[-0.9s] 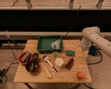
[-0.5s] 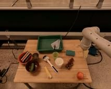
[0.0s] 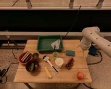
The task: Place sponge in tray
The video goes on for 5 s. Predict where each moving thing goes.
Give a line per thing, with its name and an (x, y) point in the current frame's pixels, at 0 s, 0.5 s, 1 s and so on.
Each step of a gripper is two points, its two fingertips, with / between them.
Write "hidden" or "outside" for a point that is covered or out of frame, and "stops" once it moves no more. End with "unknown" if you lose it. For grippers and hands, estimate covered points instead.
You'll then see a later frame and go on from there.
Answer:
teal sponge: (70, 53) (70, 53) (70, 53) (70, 53) (70, 53) (70, 53) (70, 53) (71, 53) (71, 53) (72, 51) (72, 45)
robot's right gripper: (84, 59)/(77, 49) (84, 59)/(77, 49) (84, 59)/(77, 49) (80, 57)/(74, 48) (73, 55)/(68, 47) (70, 56)/(66, 48) (70, 57)/(66, 49) (70, 58)/(66, 50) (69, 57)/(68, 53) (70, 53)/(70, 53) (70, 47)/(70, 46)

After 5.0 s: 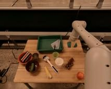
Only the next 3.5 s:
teal sponge: (72, 45) (68, 41) (63, 40) (59, 40) (55, 39) (51, 39) (50, 39) (45, 43)
robot's right gripper: (70, 47)/(70, 46) (66, 43)/(65, 43) (62, 42)/(61, 42) (58, 41)/(57, 41) (54, 41)/(53, 40) (51, 43)/(47, 38) (51, 44)/(46, 38) (51, 44)/(46, 38)

